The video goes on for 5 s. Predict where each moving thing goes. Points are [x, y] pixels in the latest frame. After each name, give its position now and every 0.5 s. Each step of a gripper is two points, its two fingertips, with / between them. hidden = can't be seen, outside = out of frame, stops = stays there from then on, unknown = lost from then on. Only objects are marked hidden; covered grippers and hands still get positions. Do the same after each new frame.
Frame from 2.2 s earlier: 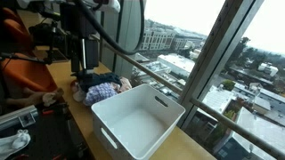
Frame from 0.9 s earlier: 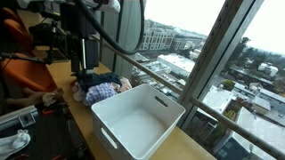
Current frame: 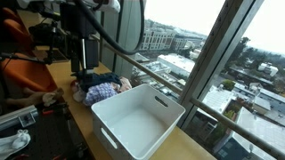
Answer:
dark navy garment: [96, 80] [96, 80] [96, 80] [96, 80] [96, 80] [96, 80] [96, 80] [96, 80] [96, 81] [100, 78] [113, 70]
gripper: [88, 82]/[76, 73] [88, 82]/[76, 73] [88, 82]/[76, 73] [88, 82]/[76, 73] [89, 82]/[77, 72] [120, 56]/[104, 53] [117, 48]/[103, 45] [108, 58]/[95, 54] [100, 77]/[87, 73] [97, 84]/[89, 82] [103, 75]/[102, 75]

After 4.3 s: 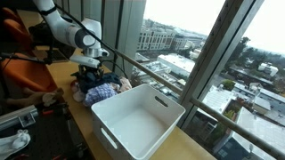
dark navy garment: [96, 81] [109, 72] [121, 64] [135, 55] [161, 36] [175, 43] [184, 65] [183, 79] [169, 61] [171, 61] [162, 75]
gripper: [96, 83]/[86, 81] [99, 81]/[97, 81] [115, 52]/[114, 53] [144, 20]/[144, 20] outside outside [197, 30]/[197, 30] [206, 41]/[205, 41] [193, 12]/[192, 12] [198, 3]/[198, 3] [181, 23]/[180, 23]

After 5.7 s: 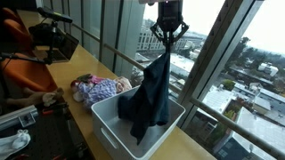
dark navy garment: [147, 98] [144, 111] [141, 124] [140, 129] stops
purple checkered garment: [98, 92] [98, 92] [98, 92] [98, 92] [98, 92] [98, 92] [98, 92] [98, 93] [100, 93] [109, 87] [136, 67]
gripper: [169, 53]/[168, 53] [166, 59]/[164, 59] [168, 57]/[154, 56] [141, 51]/[123, 51] [124, 60]/[107, 60] [108, 70]/[92, 70] [106, 84]/[91, 84] [110, 97]/[95, 97] [113, 98]/[107, 98] [127, 79]/[126, 79] [153, 49]/[152, 49]

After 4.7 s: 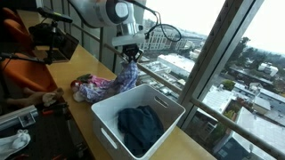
purple checkered garment: [113, 84] [147, 59] [169, 45] [178, 39] [188, 39] [190, 41] [189, 44] [188, 47] [184, 50] [167, 68] [149, 87]
gripper: [135, 69]/[134, 69] [162, 40]/[161, 40] [186, 4]/[184, 5] outside outside outside outside outside outside [186, 21]/[185, 21] [161, 53]/[159, 53]

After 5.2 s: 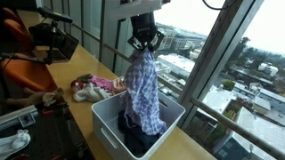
purple checkered garment: [142, 94] [137, 101] [137, 105] [133, 123] stops
white cloth: [91, 94] [91, 94] [91, 94] [91, 94] [91, 94] [91, 94] [91, 94] [91, 94] [91, 94] [99, 94] [107, 94]
pink cloth: [101, 84] [101, 84] [101, 84] [101, 84] [101, 84] [101, 84] [101, 84] [101, 84] [102, 84] [107, 85] [113, 86]
peach cloth: [122, 85] [122, 85] [122, 85] [122, 85] [122, 85] [122, 85] [122, 85] [122, 85] [122, 85] [125, 86] [128, 87]
red plush radish with green leaves: [80, 83] [80, 83] [80, 83] [80, 83] [80, 83] [80, 83] [80, 83] [80, 83] [80, 83] [83, 85] [87, 87]
gripper: [152, 61]/[150, 61] [143, 73]/[141, 73] [144, 75]/[140, 75] [154, 71]/[138, 72] [148, 60]/[128, 61] [121, 61]/[105, 62] [105, 68]/[90, 68] [104, 77]/[90, 76] [103, 86]/[90, 85] [103, 97]/[93, 96] [107, 101]/[103, 100]

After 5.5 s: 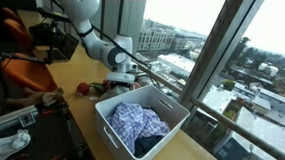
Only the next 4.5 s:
white cloth: [115, 94] [125, 75] [130, 62] [141, 67] [137, 91] [138, 109] [152, 107] [156, 106] [142, 108] [134, 125]
pink cloth: [118, 87] [136, 70] [142, 56] [154, 61] [154, 86] [156, 105] [171, 104] [176, 104] [160, 105] [150, 112]
gripper: [122, 96]/[118, 95] [131, 73]/[127, 73] [135, 56]/[131, 56] [148, 63]/[143, 63] [147, 89]/[142, 90] [145, 109]/[140, 109] [166, 105]/[160, 104] [168, 102]/[162, 101] [150, 104]/[145, 103] [149, 106]/[138, 104]

